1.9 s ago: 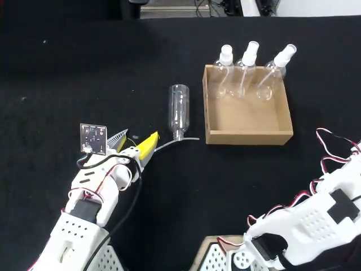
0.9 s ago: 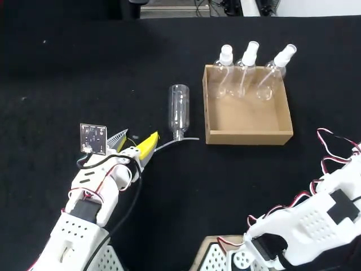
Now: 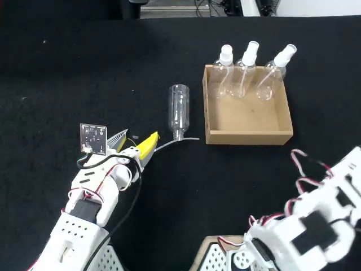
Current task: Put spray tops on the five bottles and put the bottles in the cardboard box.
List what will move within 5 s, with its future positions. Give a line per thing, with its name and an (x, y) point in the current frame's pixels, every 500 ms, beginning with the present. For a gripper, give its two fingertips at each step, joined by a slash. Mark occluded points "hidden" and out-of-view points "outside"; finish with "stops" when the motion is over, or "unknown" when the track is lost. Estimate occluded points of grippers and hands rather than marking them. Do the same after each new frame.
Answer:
clear bottle with white spray top: hidden hidden (278, 76) (239, 81) (233, 88) (231, 91) (229, 94) (228, 96) stops
right gripper: outside outside (261, 80)/(283, 86) (223, 80)/(246, 87) (220, 90)/(241, 96) (218, 94)/(239, 100) (217, 98)/(238, 103) (215, 101)/(237, 106) (215, 104)/(240, 108) (215, 106)/(248, 111) (216, 107)/(257, 113)

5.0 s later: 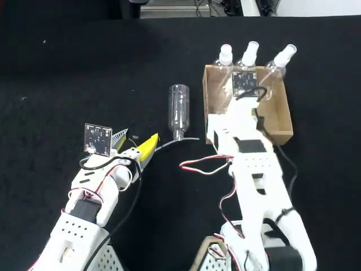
clear bottle without top: (179, 111) (179, 111) hidden hidden hidden hidden (168, 116) (178, 130) (200, 174) hidden (201, 178)
left gripper: (128, 129)/(158, 133) (117, 127)/(147, 129) (103, 125)/(133, 123) (88, 125)/(116, 116) (87, 123)/(115, 114) (87, 121)/(115, 113) (88, 121)/(116, 113) (92, 121)/(121, 114) (96, 121)/(125, 116) (94, 121)/(123, 116) (92, 121)/(121, 115)
right gripper: (216, 107)/(257, 113) (192, 108)/(228, 105) (168, 108)/(200, 99) (164, 112)/(194, 106) (165, 116)/(194, 111) (163, 118)/(188, 113) (160, 120)/(179, 114) (169, 135)/(185, 124) (190, 182)/(197, 162) (190, 186)/(196, 166) (191, 186)/(198, 166)

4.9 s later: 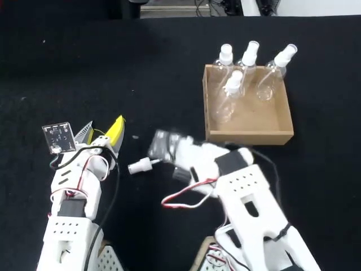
clear bottle without top: (200, 179) (202, 176) (201, 174) (194, 169) (174, 167) (168, 166) (168, 167) (167, 167) (165, 168) (161, 171) (156, 173)
white spray top with tube: (158, 160) (158, 160) (158, 160) (157, 157) (154, 149) (149, 144) (149, 144) (149, 143) (147, 141) (143, 139) (139, 137)
left gripper: (92, 121)/(121, 115) (92, 121)/(121, 115) (92, 121)/(121, 115) (92, 121)/(121, 115) (88, 121)/(116, 114) (77, 122)/(105, 113) (77, 122)/(105, 113) (77, 122)/(105, 113) (77, 122)/(105, 113) (66, 123)/(93, 111) (53, 125)/(77, 108)
right gripper: (191, 187)/(197, 167) (195, 185)/(203, 164) (194, 182)/(202, 163) (189, 178)/(196, 159) (169, 175)/(179, 158) (163, 175)/(173, 158) (166, 177)/(175, 160) (166, 178)/(176, 161) (159, 176)/(172, 161) (153, 178)/(167, 163) (147, 180)/(162, 165)

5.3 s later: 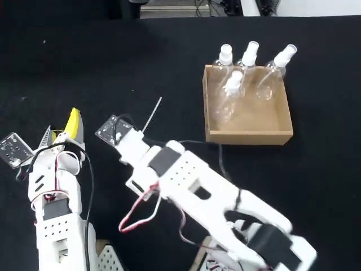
clear bottle without top: (153, 175) (170, 171) (185, 170) (189, 183) (191, 192) (188, 196) (177, 205) (163, 216) (169, 215) (177, 210) (177, 210)
left gripper: (50, 125)/(74, 107) (50, 125)/(74, 107) (50, 125)/(74, 107) (51, 125)/(75, 107) (52, 125)/(76, 107) (52, 124)/(76, 107) (47, 124)/(70, 107) (38, 125)/(61, 106) stops
right gripper: (145, 181)/(160, 166) (161, 177)/(177, 163) (176, 176)/(192, 162) (179, 188)/(195, 173) (181, 197)/(196, 182) (181, 203)/(197, 188) (171, 213)/(186, 198) (154, 222)/(170, 207) (158, 218)/(174, 204) (166, 213)/(183, 201) (167, 213)/(183, 200)

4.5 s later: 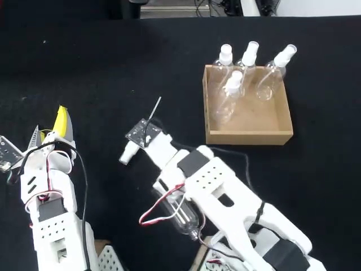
clear bottle without top: (177, 210) (177, 210) (177, 211) (205, 196) (220, 191) (220, 189) (220, 188) (214, 188) (202, 186) (197, 184) (192, 185)
right gripper: (167, 213)/(183, 200) (167, 213)/(183, 200) (166, 213)/(183, 200) (194, 197)/(212, 188) (208, 190)/(228, 183) (209, 184)/(232, 172) (212, 174)/(237, 155) (206, 170)/(228, 151) (194, 176)/(217, 166) (189, 183)/(209, 184) (185, 187)/(202, 185)

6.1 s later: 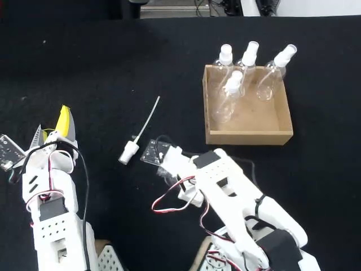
clear bottle without top: (182, 186) (185, 168) (188, 151) (186, 144) (187, 148) stops
white spray top with tube: (138, 137) (138, 137) (138, 137) (138, 137) (137, 136) (131, 133) (132, 135) (134, 138) (135, 141) stops
left gripper: (41, 124)/(64, 105) (53, 122)/(80, 107) (73, 122)/(100, 113) (111, 132)/(135, 132) (117, 143)/(136, 147) (101, 136)/(120, 140) (94, 132)/(113, 135) (88, 130)/(107, 131) (82, 128)/(101, 126) (81, 131)/(99, 135) (79, 135)/(96, 143)
right gripper: (177, 196)/(189, 178) (179, 177)/(195, 162) (181, 160)/(198, 147) (178, 152)/(196, 140) (179, 156)/(197, 144) stops

